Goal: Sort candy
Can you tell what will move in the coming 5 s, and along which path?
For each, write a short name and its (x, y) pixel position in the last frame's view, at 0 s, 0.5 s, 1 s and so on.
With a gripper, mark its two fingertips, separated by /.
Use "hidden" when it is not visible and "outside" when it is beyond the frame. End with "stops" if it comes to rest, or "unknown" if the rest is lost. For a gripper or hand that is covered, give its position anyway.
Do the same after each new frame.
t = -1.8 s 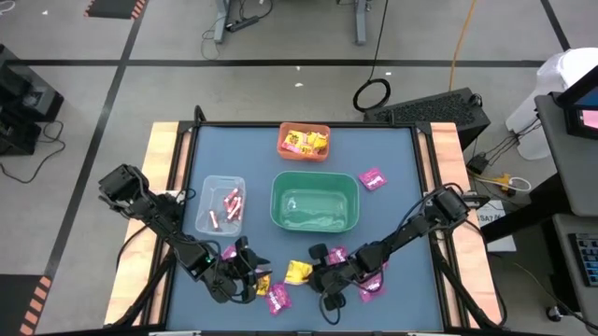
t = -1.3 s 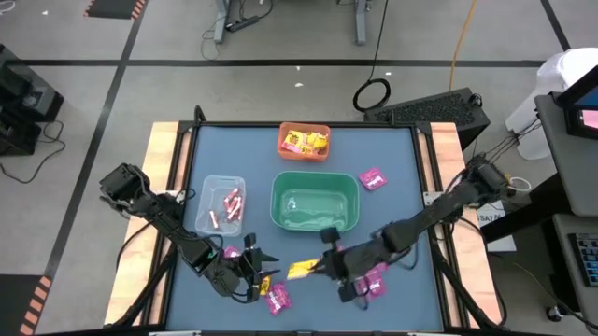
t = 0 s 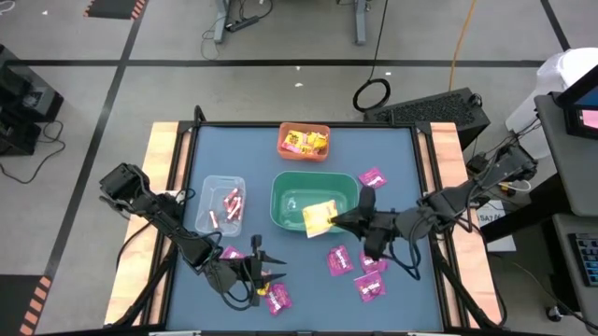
yellow candy packet: (320, 218) (320, 215) (320, 216) (320, 217) (319, 206) (317, 192) (309, 166) (302, 140) (303, 138) stops
robot's left gripper: (286, 264)/(286, 274) (286, 264)/(286, 274) (286, 263)/(286, 274) (286, 263)/(286, 274) (286, 264)/(286, 274) (286, 264)/(286, 274) (286, 255)/(286, 265) (288, 247)/(289, 257) (289, 248)/(289, 258) (286, 255)/(286, 264) (266, 288)/(266, 298)
robot's right gripper: (332, 222)/(331, 221) (332, 218)/(332, 217) (332, 218)/(331, 217) (331, 219)/(331, 217) (331, 219)/(332, 217) (325, 186)/(326, 185) (317, 130)/(317, 129) (312, 134)/(313, 133) (317, 130)/(321, 124) (318, 154)/(322, 144) (328, 245)/(323, 233)

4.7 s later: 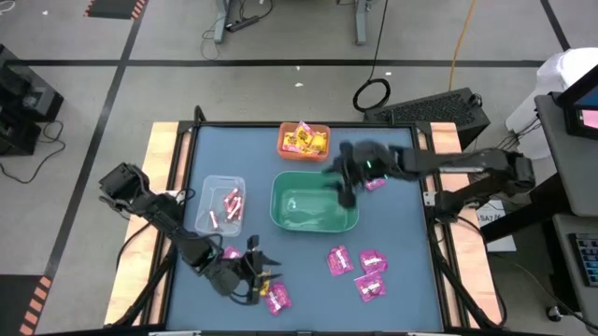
yellow candy packet with pink edge: (262, 282) (262, 282) (262, 282) (262, 282) (262, 281) (263, 280) (263, 279) (271, 278) (278, 278) (285, 277) (295, 275)
robot's left gripper: (281, 265)/(282, 275) (262, 303)/(261, 313) (270, 298)/(271, 308) (266, 287)/(269, 305) (264, 284)/(267, 299) (266, 287)/(267, 292) (269, 288)/(269, 288) (279, 288)/(279, 288) (288, 284)/(288, 284) (289, 279)/(289, 283) (285, 262)/(287, 275)
robot's right gripper: (320, 185)/(321, 174) (330, 271)/(324, 259) (330, 285)/(324, 274) (336, 294)/(329, 283) (336, 295)/(329, 283) (336, 294)/(329, 283) (331, 299)/(324, 287) (301, 293)/(297, 279) (283, 282)/(280, 272) (284, 279)/(283, 274) (294, 276)/(293, 272)

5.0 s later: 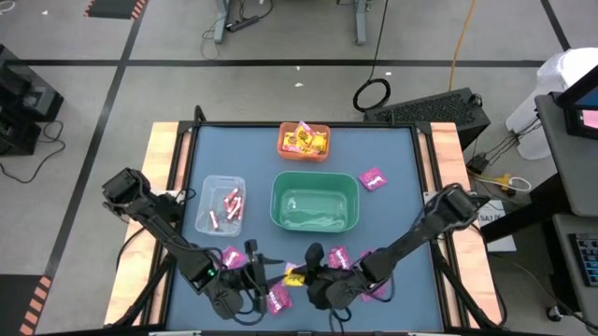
yellow candy packet with pink edge: (295, 275) (318, 246) (332, 223) (330, 215) (328, 208) (326, 198) (323, 182) (318, 147) (311, 138) (310, 140) (312, 145)
robot's left gripper: (285, 262)/(287, 275) (287, 241)/(290, 253) (300, 245)/(301, 257) (292, 231)/(293, 244) (292, 231)/(293, 245) (292, 231)/(293, 245) (292, 231)/(293, 245) (288, 223)/(290, 235) stops
robot's right gripper: (294, 276)/(293, 272) (315, 248)/(314, 244) (328, 225)/(327, 220) (327, 210)/(327, 205) (327, 209)/(326, 205) (326, 202)/(324, 200) (323, 185)/(323, 180) (316, 134)/(317, 130) (315, 137)/(316, 134) (314, 138)/(317, 132) (319, 145)/(323, 134)

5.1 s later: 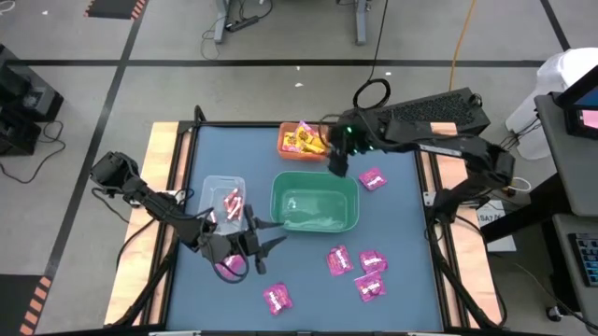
robot's left gripper: (284, 224)/(287, 237) (275, 237)/(277, 251) (250, 264)/(251, 275) (234, 269)/(236, 280) (233, 264)/(237, 280) (229, 265)/(234, 279) (231, 275)/(231, 277) (235, 282)/(235, 282) (238, 277)/(238, 277) (237, 273)/(237, 273) (238, 272)/(238, 272)
robot's right gripper: (323, 155)/(327, 143) (349, 195)/(352, 183) (364, 225)/(367, 214) (362, 243)/(363, 231) (362, 260)/(362, 248) (362, 260)/(362, 249) (362, 261)/(362, 249) (361, 261)/(361, 249) (361, 260)/(361, 249) (338, 285)/(336, 272) (283, 289)/(282, 277)

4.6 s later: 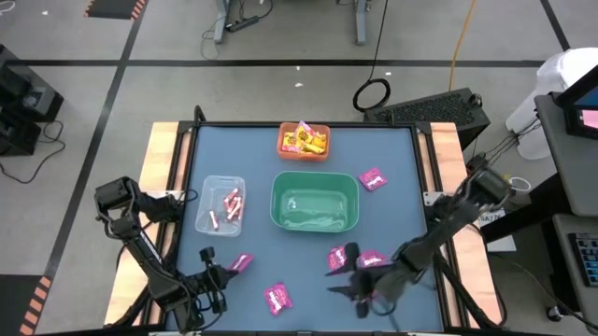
pink candy packet: (240, 264) (240, 264) (240, 265) (241, 267) (241, 268) (241, 264) (241, 262) (242, 262) (246, 265) (255, 259) (258, 239)
robot's left gripper: (238, 272)/(238, 272) (238, 272)/(238, 272) (237, 274)/(237, 274) (238, 276)/(238, 276) (238, 276)/(239, 279) (240, 273)/(243, 288) (240, 272)/(243, 286) (234, 264)/(237, 275) (237, 270)/(237, 270) (245, 264)/(245, 264) (246, 243)/(246, 243)
robot's right gripper: (329, 289)/(327, 276) (275, 286)/(274, 273) (255, 272)/(253, 260) (252, 266)/(251, 261) (251, 265)/(251, 265) (251, 264)/(251, 264) (251, 262)/(251, 262) (251, 264)/(251, 264) (254, 266)/(254, 264) (295, 285)/(292, 274) (350, 303)/(349, 297)

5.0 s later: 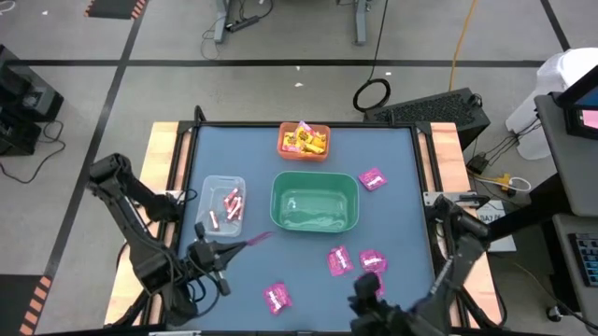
pink candy packet: (258, 239) (280, 251) (296, 229) (305, 219) (307, 222) (306, 225) (306, 225) (305, 222) (305, 208) (304, 202) (298, 208)
robot's left gripper: (246, 243)/(246, 243) (270, 251)/(270, 251) (286, 231)/(286, 231) (294, 221)/(294, 221) (294, 223)/(294, 223) (294, 223)/(294, 223) (294, 223)/(294, 223) (293, 221)/(293, 221) (290, 201)/(290, 201) (298, 197)/(298, 198) (298, 199)/(301, 205)
robot's right gripper: (350, 303)/(349, 297) (352, 306)/(352, 306) (350, 305)/(350, 305) (349, 308)/(349, 308) (349, 309)/(349, 309) (349, 309)/(349, 309) (349, 309)/(349, 309) (348, 311)/(348, 311) (347, 310)/(347, 310) (348, 309)/(348, 309) (353, 299)/(353, 299)

